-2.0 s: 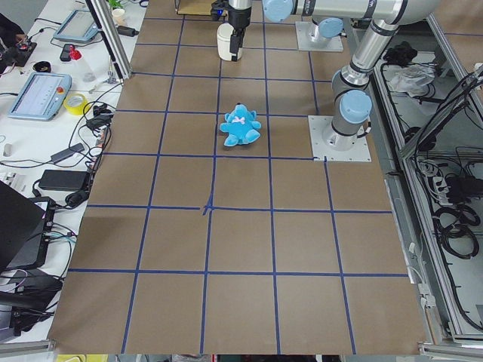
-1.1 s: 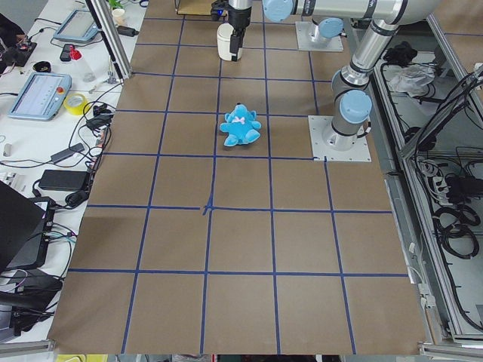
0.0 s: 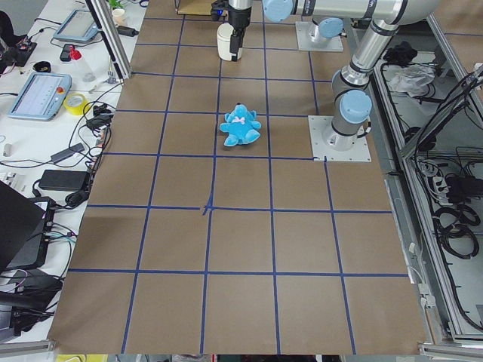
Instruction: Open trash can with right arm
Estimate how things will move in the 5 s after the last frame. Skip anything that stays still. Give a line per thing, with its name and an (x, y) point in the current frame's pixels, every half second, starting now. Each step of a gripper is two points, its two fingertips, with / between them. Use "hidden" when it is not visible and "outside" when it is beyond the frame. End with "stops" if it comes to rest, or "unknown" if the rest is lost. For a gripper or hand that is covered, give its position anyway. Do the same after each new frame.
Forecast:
robot's right gripper: outside outside outside outside outside outside outside outside (234, 9)/(234, 9) (234, 13)/(234, 13) (231, 16)/(231, 16)

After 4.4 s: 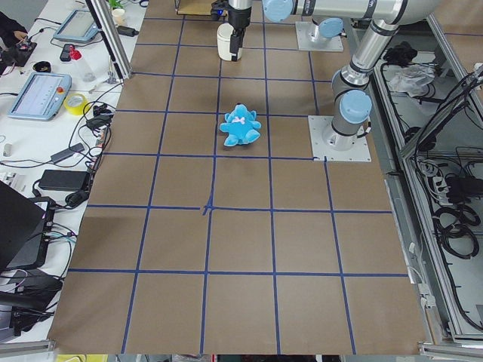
robot's right gripper: (234, 12)/(234, 12) (232, 15)/(232, 15) (231, 18)/(231, 18) (230, 21)/(230, 21) (230, 22)/(230, 22) (230, 24)/(230, 24) (230, 24)/(230, 24) (230, 24)/(230, 24) (227, 15)/(227, 15) (227, 0)/outside outside

